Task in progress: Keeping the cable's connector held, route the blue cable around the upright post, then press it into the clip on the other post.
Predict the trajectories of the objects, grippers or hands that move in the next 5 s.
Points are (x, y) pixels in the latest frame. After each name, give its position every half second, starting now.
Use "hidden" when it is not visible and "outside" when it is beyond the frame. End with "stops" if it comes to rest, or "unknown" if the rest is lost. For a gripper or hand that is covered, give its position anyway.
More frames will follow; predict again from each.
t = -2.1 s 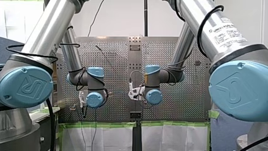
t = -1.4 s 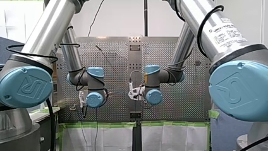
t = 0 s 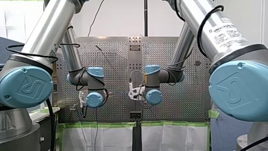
blue cable: (96, 116) (96, 116) (96, 116) (97, 116) (96, 116) (95, 118) (93, 120) (94, 115) (93, 107) (92, 98) (89, 91)
robot's left gripper: (105, 92) (105, 92) (105, 92) (105, 92) (105, 92) (105, 97) (103, 100) (106, 97) (103, 86) (99, 73) (96, 59)
robot's right gripper: (144, 89) (144, 89) (144, 89) (144, 89) (144, 88) (144, 92) (145, 106) (144, 100) (136, 79) (132, 63) (131, 57)

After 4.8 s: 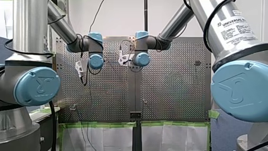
blue cable: (90, 94) (87, 86) (79, 81) (81, 80) (79, 79) (78, 78) (77, 78) (76, 78) (76, 80) (77, 83) (81, 88)
robot's left gripper: (98, 64) (93, 50) (89, 37) (90, 36) (89, 38) (89, 39) (86, 35) (87, 44) (88, 48) (88, 51) (88, 55)
robot's right gripper: (131, 60) (130, 54) (130, 43) (128, 38) (126, 45) (125, 46) (124, 41) (125, 33) (126, 33) (126, 47) (125, 61)

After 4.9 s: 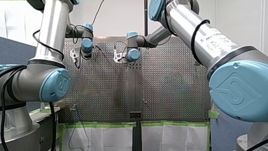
blue cable: (80, 87) (85, 92) (92, 98) (93, 100) (95, 101) (96, 101) (97, 100) (99, 98) (100, 96) (101, 94) (102, 93)
robot's left gripper: (88, 55) (88, 56) (92, 59) stops
robot's right gripper: (125, 59) (124, 71) (125, 78) (127, 89) (129, 103) (132, 116) (141, 129) (147, 131) (153, 133) (157, 124) (160, 115)

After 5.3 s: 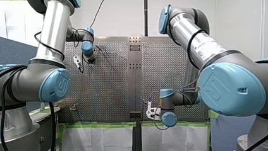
robot's left gripper: (92, 60) (92, 60) (91, 62) (92, 64) (90, 63) (89, 61) (89, 59) (89, 59) (89, 57) (90, 54) (91, 53)
robot's right gripper: (162, 110) (164, 114) stops

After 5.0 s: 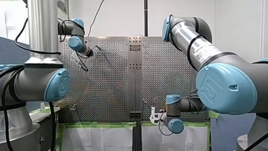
robot's left gripper: (91, 53) (91, 46) (87, 44) (86, 38) (92, 36) (94, 40) (90, 40) (88, 40) (89, 40) (99, 36) (109, 34)

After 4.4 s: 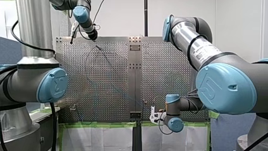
robot's left gripper: (96, 37) (107, 34) (116, 42) (113, 52) (112, 56) (110, 62) (109, 64) (110, 67) (110, 74) (110, 80) (111, 88)

